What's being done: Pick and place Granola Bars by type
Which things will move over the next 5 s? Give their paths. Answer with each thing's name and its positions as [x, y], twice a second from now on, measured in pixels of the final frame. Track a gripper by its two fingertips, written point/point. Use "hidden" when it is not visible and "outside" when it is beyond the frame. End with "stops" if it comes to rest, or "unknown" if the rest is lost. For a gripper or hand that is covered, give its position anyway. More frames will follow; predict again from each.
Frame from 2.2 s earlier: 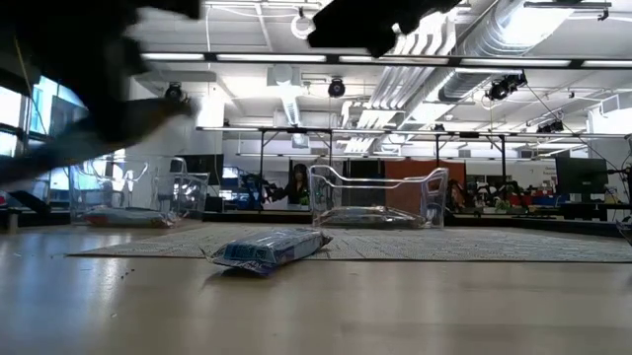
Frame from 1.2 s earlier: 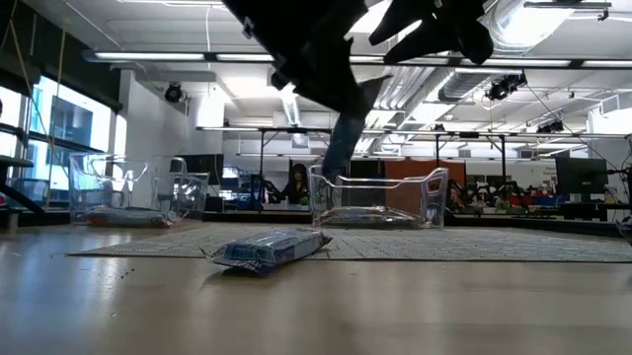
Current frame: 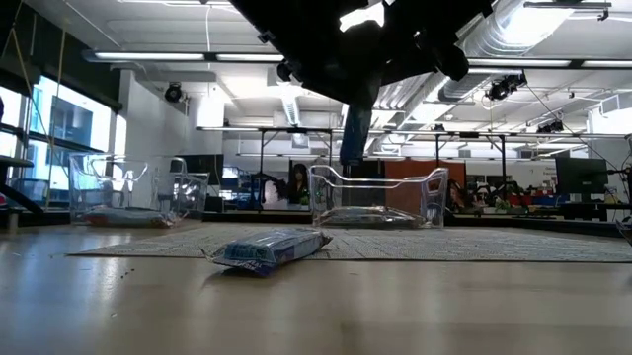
blue wrapped granola bar: [358, 115] [359, 114] [359, 114] [363, 116] [380, 126] hidden hidden hidden hidden hidden hidden
robot's left gripper: [364, 103]/[370, 104] [368, 99]/[375, 99] [366, 101]/[372, 102] [368, 104]/[376, 104] [367, 108]/[387, 105] [339, 133]/[352, 137] [334, 136]/[345, 142] [336, 135]/[348, 140] stops
robot's right gripper: [360, 74]/[371, 83] [362, 75]/[369, 81] [366, 79]/[367, 80] [369, 82]/[369, 82] [383, 83]/[383, 84] [560, 47]/[560, 47] outside outside outside outside [558, 83]/[546, 100]

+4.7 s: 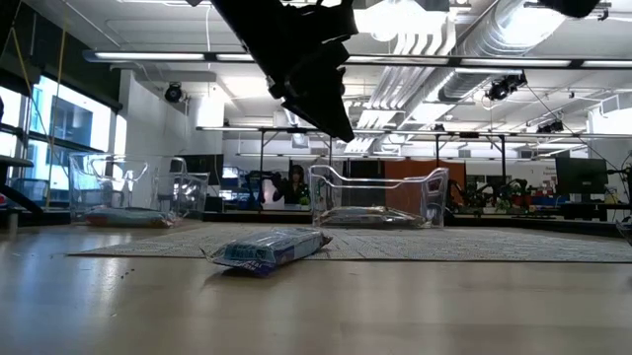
robot's right gripper: outside [570, 137]/[555, 151] [619, 205]/[599, 215] outside/[623, 241] outside outside [628, 190]/[624, 194] outside outside outside outside

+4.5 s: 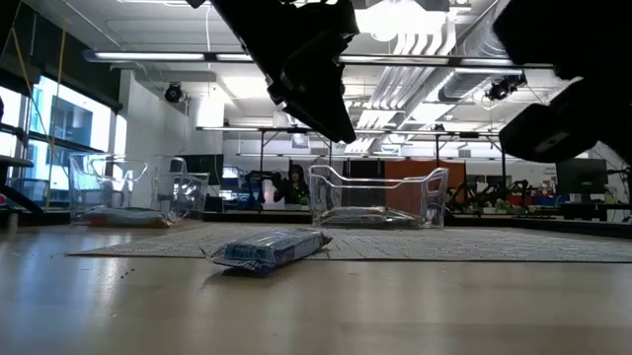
blue wrapped granola bar: [271, 249] [271, 249] [271, 249] [271, 249] [271, 249] [271, 249] [339, 180] [425, 93] [512, 6] hidden hidden
robot's left gripper: [341, 139]/[353, 140] [341, 139]/[356, 138] [340, 139]/[357, 137] [340, 142]/[356, 141] [361, 152]/[366, 142] [287, 215]/[300, 206] [299, 257]/[328, 255] [370, 197]/[379, 193] outside outside outside
robot's right gripper: outside outside outside outside [613, 148]/[575, 153] [454, 121]/[445, 120] [452, 113]/[442, 114] [474, 110]/[463, 112] [540, 32]/[531, 38] [554, 69]/[551, 72] [556, 89]/[553, 92]

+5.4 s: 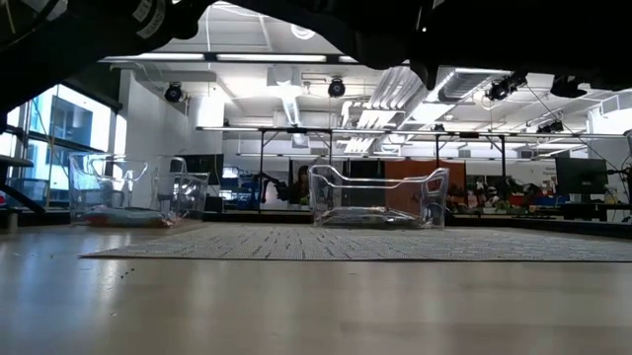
robot's left gripper: outside outside outside outside outside [527, 231]/[527, 231] outside outside outside outside outside
robot's right gripper: [554, 87]/[551, 91] [554, 87]/[551, 91] [547, 83]/[545, 86] [541, 76]/[539, 81] [542, 76]/[539, 81] [567, 78]/[559, 84] outside [454, 109]/[437, 118] [517, 113]/[481, 115] [524, 121]/[488, 123] [545, 179]/[511, 179]

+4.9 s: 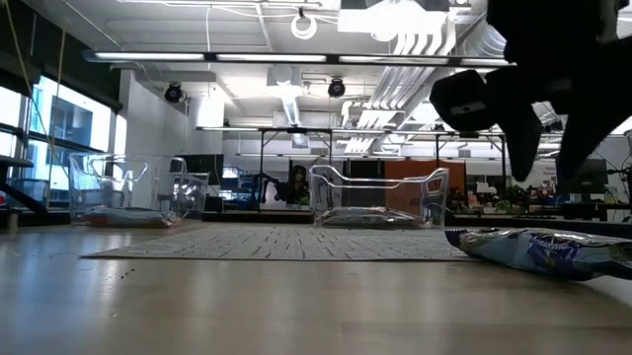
blue wrapped granola bar: [549, 252] [549, 252] [549, 252] [549, 252] [537, 251] [489, 243] [434, 170] [528, 30] hidden hidden hidden
robot's right gripper: [552, 170]/[518, 173] [506, 156]/[474, 155] [584, 144]/[503, 152] [573, 218]/[493, 211] [557, 271]/[488, 255] [498, 256]/[463, 245] [443, 180]/[440, 180] [514, 32]/[511, 34] outside outside outside

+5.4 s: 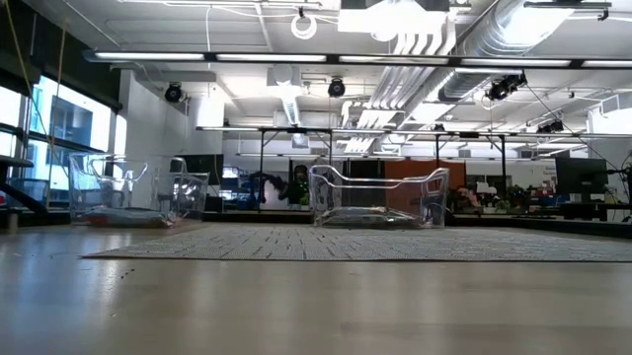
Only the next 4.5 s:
robot's left gripper: outside outside outside [132, 28]/[132, 28] [146, 62]/[146, 62] [154, 63]/[154, 63] [156, 58]/[156, 58] [151, 70]/[151, 70] [151, 78]/[151, 78] [151, 78]/[151, 78]
robot's right gripper: outside outside outside outside outside outside outside outside/[557, 19] [584, 14]/[557, 32] [584, 14]/[557, 32]

